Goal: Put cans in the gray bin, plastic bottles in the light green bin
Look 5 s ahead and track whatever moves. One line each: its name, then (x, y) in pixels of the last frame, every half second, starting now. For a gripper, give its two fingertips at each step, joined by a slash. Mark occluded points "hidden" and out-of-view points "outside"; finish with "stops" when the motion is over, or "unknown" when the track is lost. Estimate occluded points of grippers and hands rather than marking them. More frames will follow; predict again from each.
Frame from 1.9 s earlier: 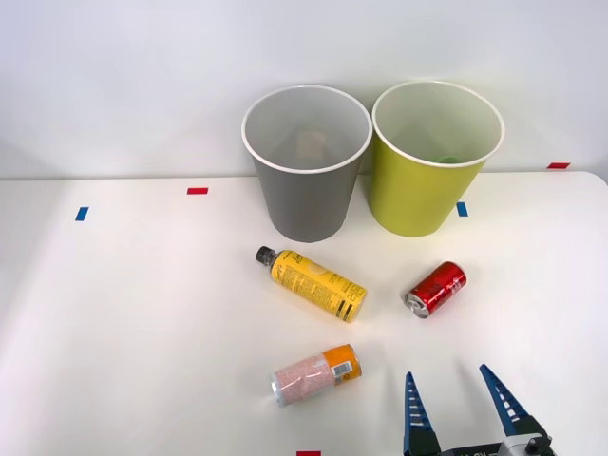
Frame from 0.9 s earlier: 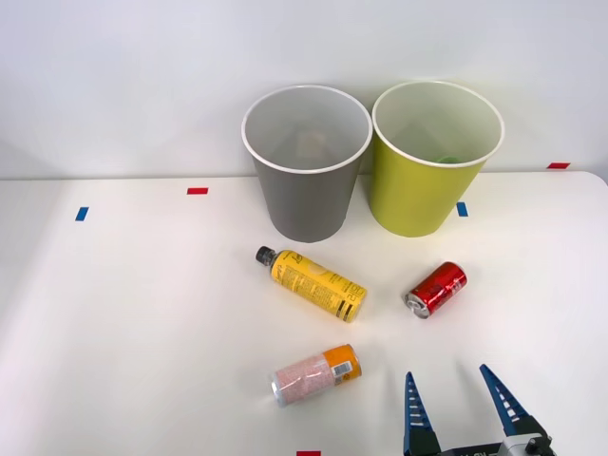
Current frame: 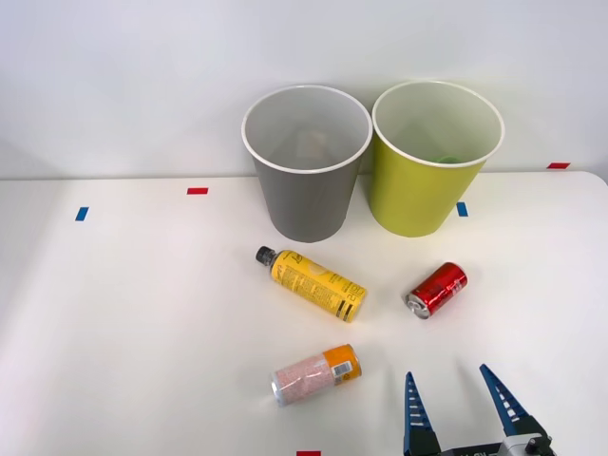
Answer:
robot's right gripper: (413, 376)/(481, 370) (413, 376)/(481, 370) (413, 376)/(481, 370) (413, 376)/(481, 370) (413, 388)/(480, 382) (419, 375)/(490, 370) (424, 337)/(490, 340) (418, 278)/(473, 302) (428, 259)/(471, 303) (445, 259)/(478, 310) (441, 262)/(475, 314)

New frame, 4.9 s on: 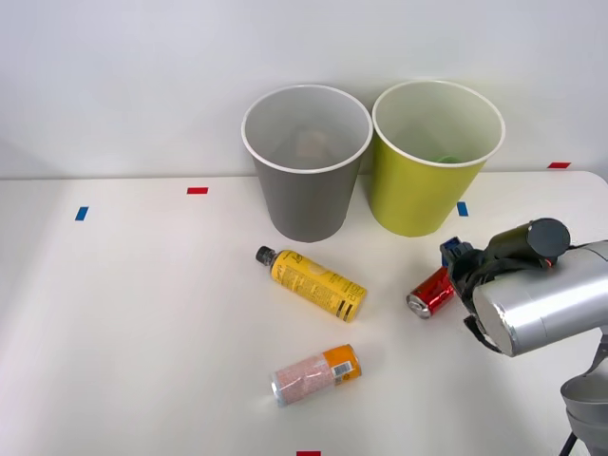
red soda can: (437, 291) (437, 291) (436, 290) (436, 289) (435, 289) (435, 289) (420, 254) (405, 217) (385, 178) (354, 135) (324, 92)
robot's right gripper: (447, 266)/(482, 319) (432, 259)/(466, 309) (422, 263)/(457, 310) (421, 257)/(455, 303) (429, 271)/(446, 291) (441, 272)/(442, 272) (450, 252)/(451, 252) (436, 236)/(437, 236) (368, 164)/(369, 164) (327, 88)/(328, 88) (302, 57)/(304, 57)

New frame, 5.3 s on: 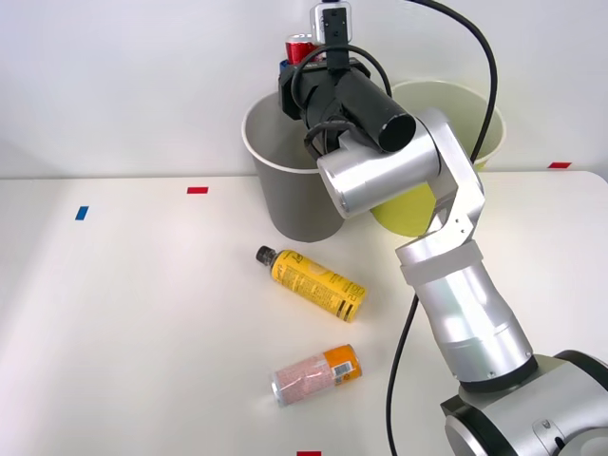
robot's right gripper: (298, 61)/(302, 60) (248, 53)/(308, 45) (282, 29)/(353, 15) (347, 89)/(416, 71) (408, 184)/(472, 173) (443, 247)/(503, 252) (477, 283)/(538, 295) (462, 297)/(524, 306) (449, 337)/(519, 334) (457, 369)/(531, 368) (448, 401)/(525, 400)

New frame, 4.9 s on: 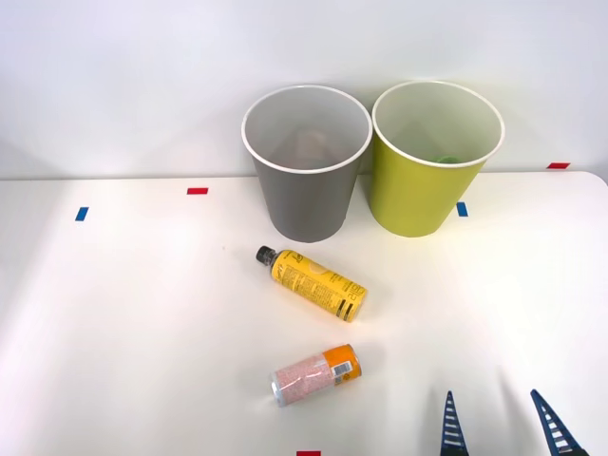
robot's right gripper: (454, 395)/(531, 394) (436, 414)/(509, 415) stops

